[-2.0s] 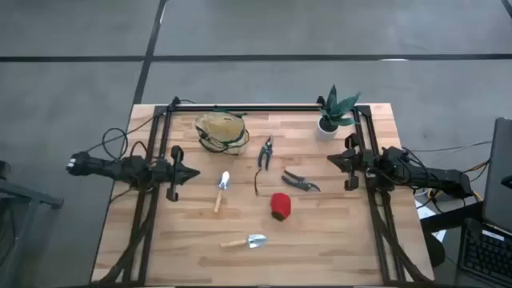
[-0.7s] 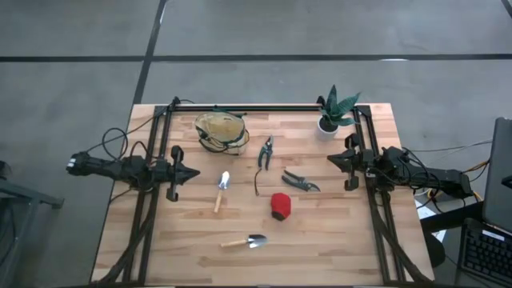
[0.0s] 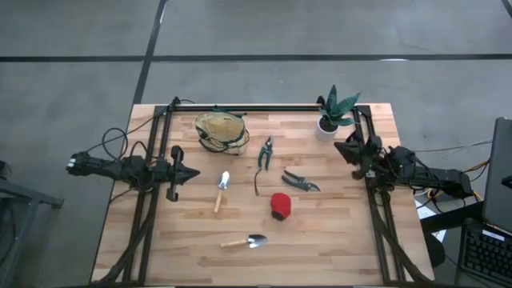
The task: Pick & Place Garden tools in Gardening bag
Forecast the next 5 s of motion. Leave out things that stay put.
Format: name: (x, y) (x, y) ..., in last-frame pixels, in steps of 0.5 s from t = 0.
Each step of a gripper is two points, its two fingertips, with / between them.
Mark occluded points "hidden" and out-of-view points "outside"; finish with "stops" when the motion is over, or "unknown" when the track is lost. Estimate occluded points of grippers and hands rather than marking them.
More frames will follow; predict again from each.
red twine spool: (281, 206) (281, 206) (281, 206) (281, 206) (281, 206) (281, 206) (281, 206) (270, 200) (239, 144) (227, 114) (223, 116)
robot's right gripper: (334, 144)/(334, 144) (335, 145)/(335, 145) (313, 170)/(313, 170) (294, 191)/(295, 188) (283, 202)/(285, 195) (281, 205)/(283, 197) (281, 204)/(282, 201) (269, 195)/(269, 195) (242, 140)/(242, 140) (234, 113)/(234, 112) (227, 116)/(227, 116)

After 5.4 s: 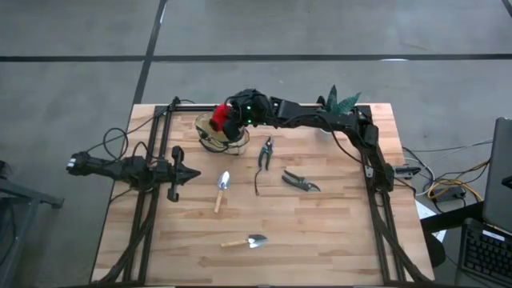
red twine spool: (220, 118) (222, 126) (225, 134) (226, 137) stops
robot's left gripper: (200, 174)/(200, 175) (200, 174)/(200, 175) (200, 174)/(200, 175) (196, 170)/(196, 170) (187, 157)/(186, 157) (187, 153)/(187, 153) (198, 161)/(198, 161) (207, 173)/(207, 173) (213, 187)/(213, 188) (216, 193)/(219, 197) (215, 196)/(221, 201)
robot's right gripper: (225, 117)/(227, 114) (222, 118)/(227, 112) (218, 133)/(221, 128) (218, 136)/(218, 135) (232, 140)/(232, 140) (274, 141)/(274, 141) (287, 158)/(287, 157) (299, 166)/(299, 166) (301, 171)/(301, 171) stops

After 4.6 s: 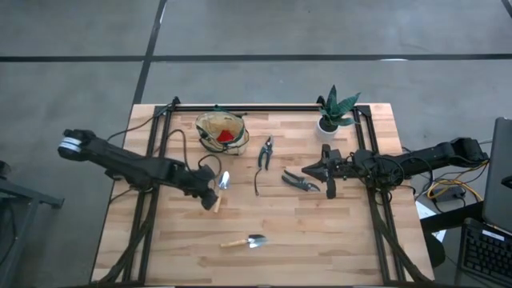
narrow wooden-handled trowel: (222, 191) (222, 191) (222, 191) (221, 190) (220, 190) (220, 190) (220, 190) (221, 189) (226, 183) (228, 168) (228, 143)
robot's left gripper: (215, 194)/(219, 199) (215, 196)/(221, 201) (215, 197)/(221, 202) (215, 198)/(220, 203) (215, 199)/(219, 203) (216, 200)/(218, 202) (213, 198)/(215, 201) (212, 198)/(214, 200) (217, 197)/(219, 199) (220, 176)/(222, 178) (221, 147)/(223, 150)

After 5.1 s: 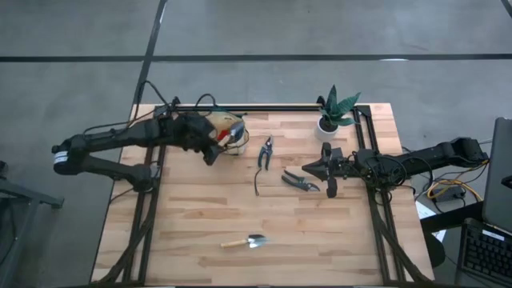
narrow wooden-handled trowel: (228, 138) (224, 117) (222, 120) (220, 124) (219, 129) stops
robot's left gripper: (220, 142)/(222, 145) (213, 120)/(215, 123) (208, 116)/(208, 120) (209, 117)/(209, 121) (205, 115)/(207, 124) (213, 124)/(218, 132) (229, 140)/(229, 141) (232, 142)/(232, 142) (209, 141)/(209, 141) (204, 159)/(203, 160) (196, 161)/(196, 161)
robot's right gripper: (301, 168)/(301, 168) (301, 169)/(301, 168) (301, 169)/(301, 169) (301, 169)/(301, 169) (301, 169)/(301, 169) (302, 166)/(302, 166) (305, 154)/(305, 153) (302, 153)/(302, 153) (301, 152)/(301, 152) (301, 159)/(301, 159) (295, 168)/(296, 167)

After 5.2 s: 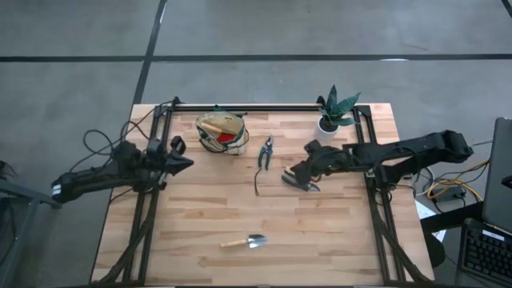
robot's right gripper: (289, 170)/(292, 168) (285, 175)/(289, 170) (284, 182)/(288, 177) (283, 186)/(287, 181) (283, 185)/(286, 182) (281, 183)/(281, 183) (280, 186)/(280, 186) (285, 186)/(289, 180) (286, 184)/(291, 178) (286, 184)/(289, 180) (281, 179)/(282, 178)

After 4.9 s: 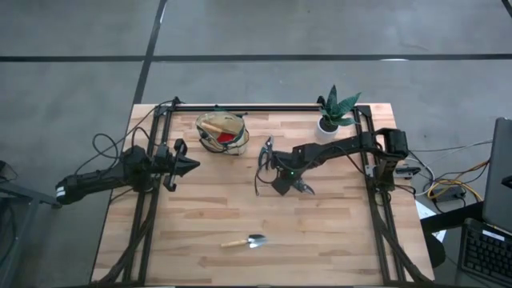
dark green curved pruning shears: (297, 182) (271, 160) (245, 129) (244, 117) (248, 119) (244, 120) (243, 119) (242, 119) (241, 118) (245, 114) (248, 123)
robot's right gripper: (283, 180)/(284, 179) (258, 161)/(259, 159) (234, 123)/(236, 121) (236, 116)/(237, 114) (244, 119)/(244, 118) (239, 118)/(240, 117) (235, 120)/(236, 118) (234, 117)/(235, 116) (236, 119)/(236, 118) (240, 114)/(241, 112) (243, 122)/(244, 120)

